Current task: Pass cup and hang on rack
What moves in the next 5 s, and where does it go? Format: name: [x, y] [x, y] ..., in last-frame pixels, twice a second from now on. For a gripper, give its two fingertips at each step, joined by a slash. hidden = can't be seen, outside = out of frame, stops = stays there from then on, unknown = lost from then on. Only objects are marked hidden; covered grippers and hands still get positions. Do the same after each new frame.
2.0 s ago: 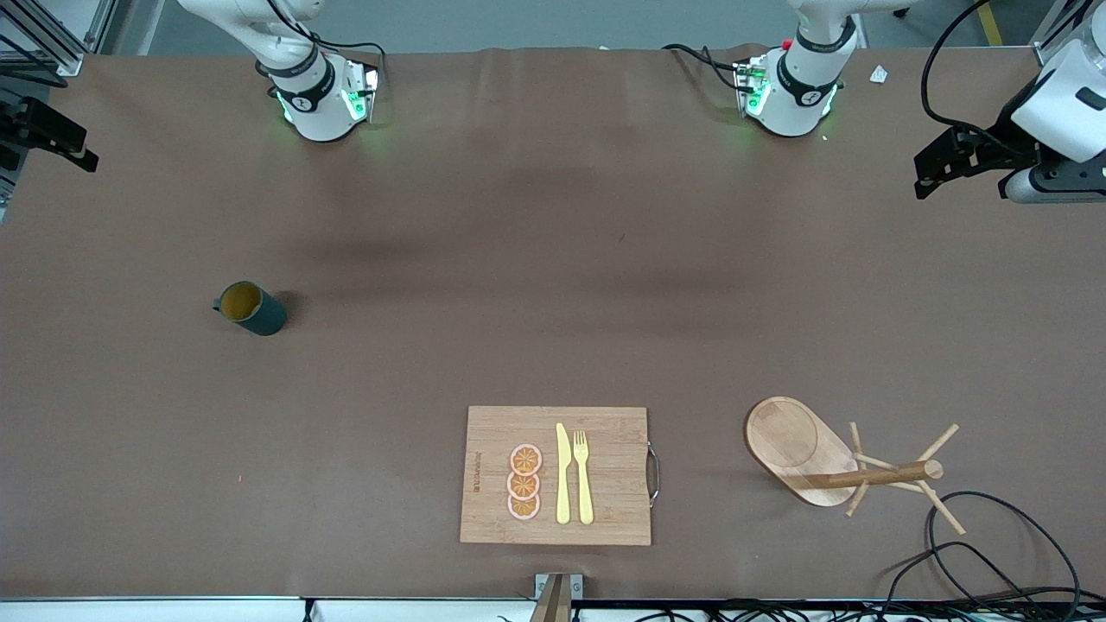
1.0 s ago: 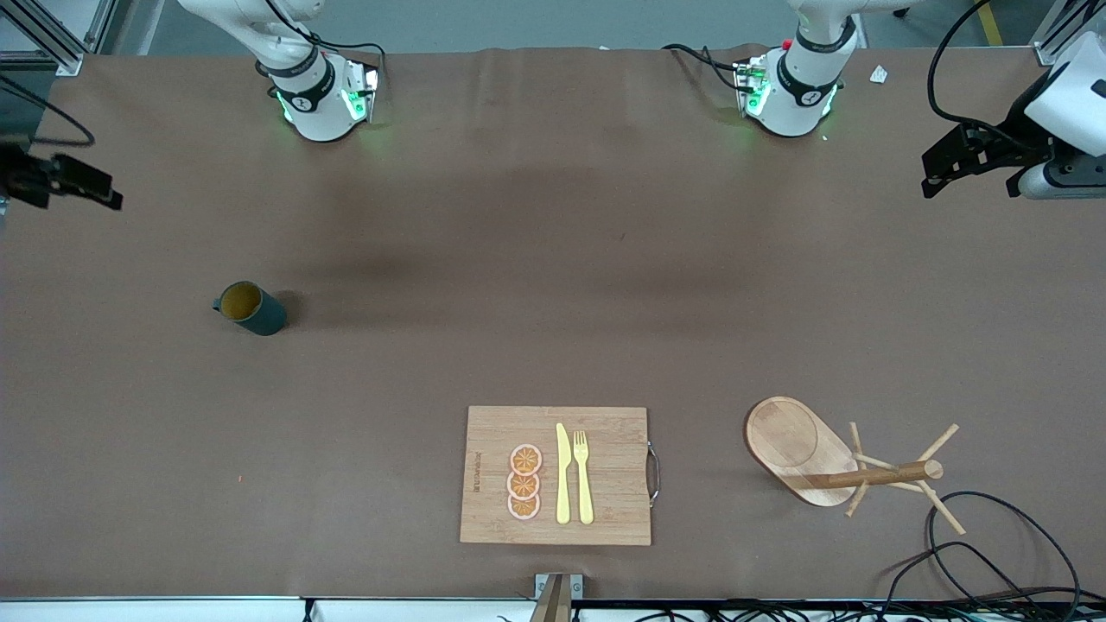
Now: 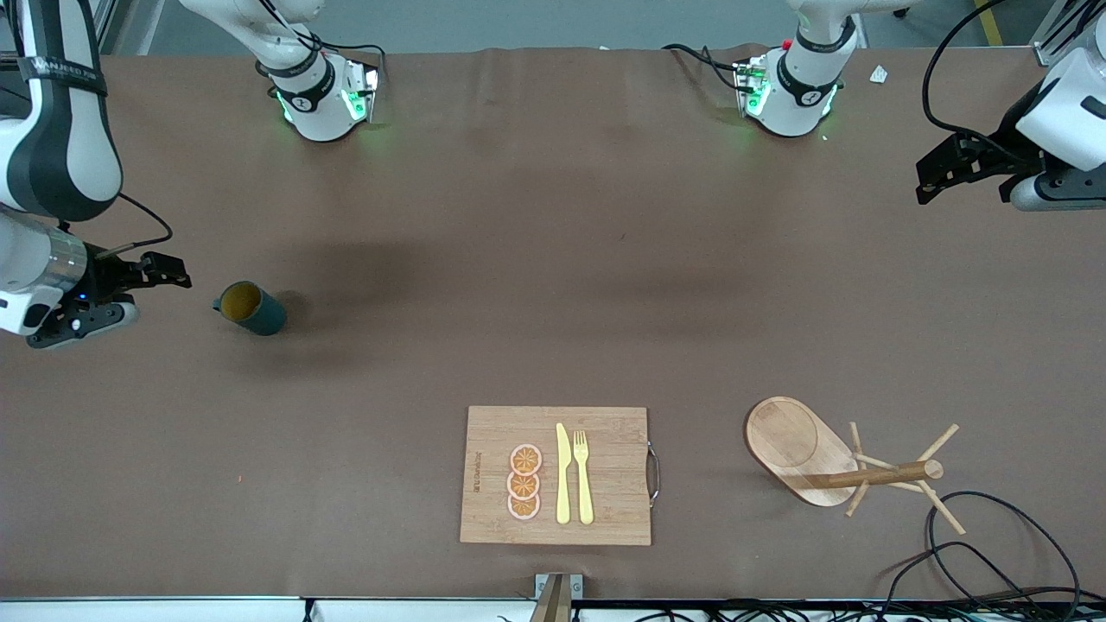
dark teal mug: [252, 308] [252, 308] [252, 308] [252, 308] [263, 301] [294, 285] [387, 271] [465, 261] [519, 269] [535, 274] [536, 275]
robot's left gripper: [921, 199]/[997, 197] [919, 202]/[995, 200] [918, 205]/[993, 203] [917, 205]/[993, 203] [916, 205]/[992, 203] [918, 205]/[993, 203] [918, 205]/[993, 203] [905, 206]/[981, 206] [852, 220]/[924, 216] [801, 223]/[870, 212] [759, 220]/[824, 204]
robot's right gripper: [133, 300]/[185, 282] [166, 321]/[211, 294] [189, 329]/[230, 303] [215, 324]/[240, 307] [233, 314]/[234, 313] [267, 295]/[269, 294] [370, 272]/[372, 271] [447, 260]/[449, 259] [501, 267]/[503, 266] [512, 272]/[514, 272] [511, 271]/[523, 272]

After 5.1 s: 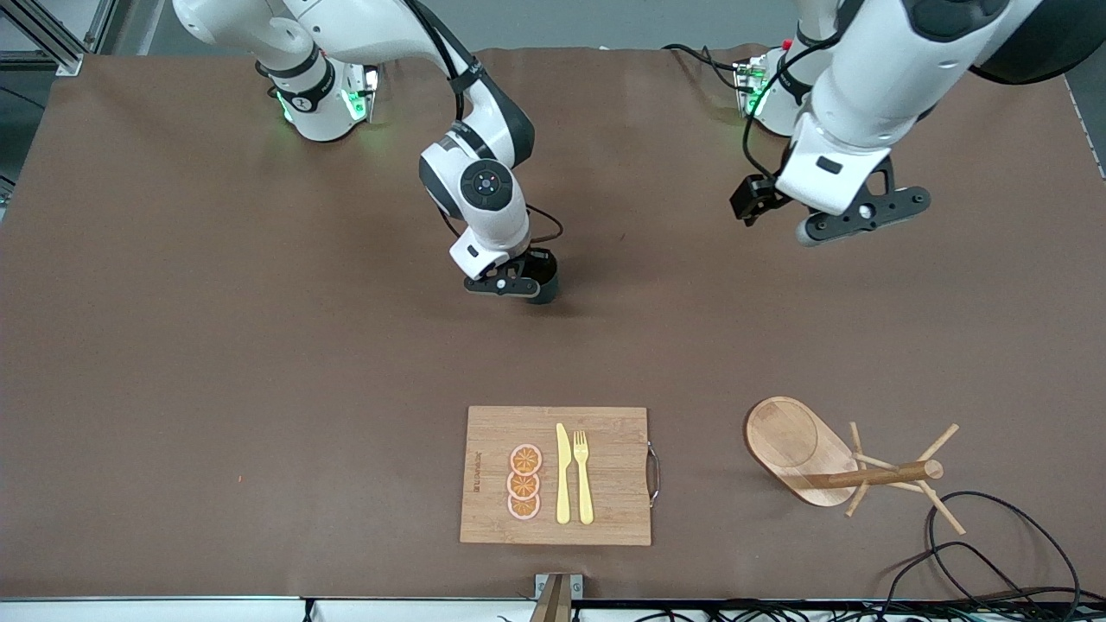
robot's left gripper: [748, 219]/[813, 201] [703, 221]/[763, 196] [665, 222]/[719, 193] [598, 234]/[646, 201] [531, 232]/[573, 201] [495, 240]/[533, 214] [493, 251]/[525, 229] [504, 263]/[530, 242] [512, 269]/[532, 253] [514, 264]/[521, 258] [507, 268]/[514, 261]
robot's right gripper: [507, 271]/[526, 272] [478, 267]/[525, 267] [369, 266]/[423, 265] [261, 275]/[317, 281] [168, 275]/[225, 276] [126, 265]/[184, 267] [89, 248]/[153, 249] [92, 257]/[156, 258] [95, 247]/[158, 248] [88, 237]/[152, 240] [80, 209]/[145, 212]

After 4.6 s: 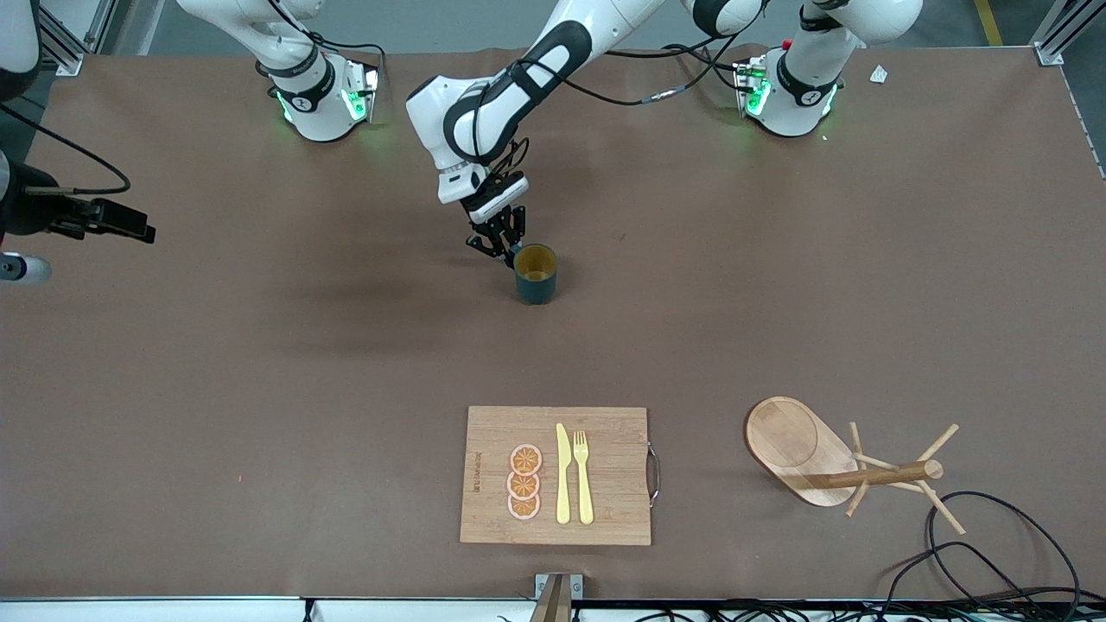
dark teal mug: [536, 273] [541, 283] [589, 308] [647, 361] [700, 398] [752, 434] [780, 435] [793, 430] [806, 426] [818, 434] [838, 439]
robot's left gripper: [512, 263]/[519, 258] [509, 271]/[517, 265] [549, 292]/[557, 283] [609, 342]/[616, 331] [686, 392]/[689, 379] [741, 427]/[739, 413] [779, 430]/[776, 415] [794, 417]/[793, 403] [815, 418]/[813, 404] [832, 426]/[828, 412] [854, 431]/[849, 417]
robot's right gripper: [86, 232]/[150, 235] [76, 205]/[143, 208] [59, 188]/[127, 192] [53, 181]/[121, 185] [56, 182]/[124, 186] [55, 183]/[123, 186] [52, 182]/[120, 186] [45, 181]/[112, 186] stops

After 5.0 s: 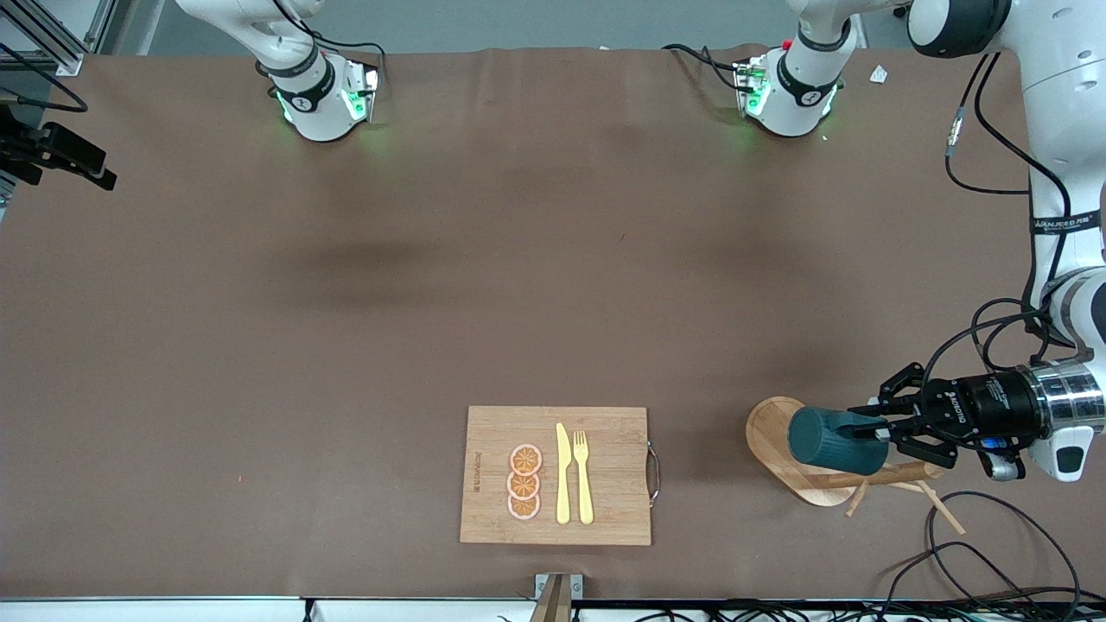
dark teal mug: [838, 439] [842, 444] [846, 448] [851, 452] stops
robot's left gripper: [853, 431]/[848, 417] [853, 435]/[849, 421] [860, 437]/[856, 424] [866, 438]/[861, 426] [869, 441]/[864, 429] [868, 442]/[864, 430] [868, 445]/[861, 428] [894, 461]/[872, 410] [849, 408]/[858, 368] [837, 339]/[879, 312] [875, 277]/[942, 259]

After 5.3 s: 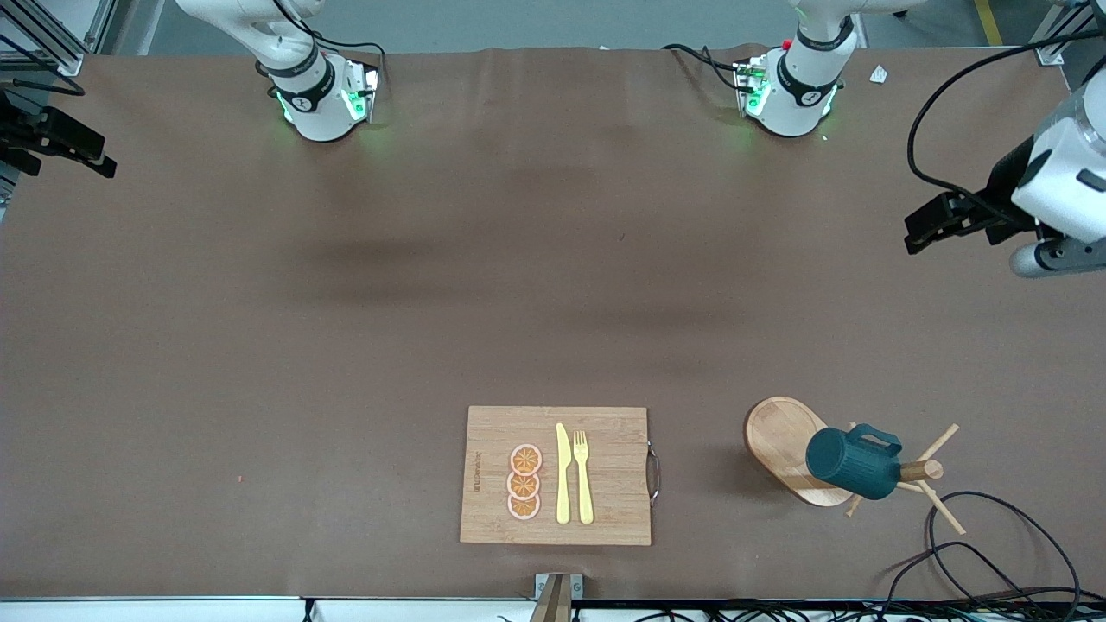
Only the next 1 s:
robot's left gripper: [910, 247]/[984, 239] [895, 209]/[970, 207] [911, 198]/[985, 200]

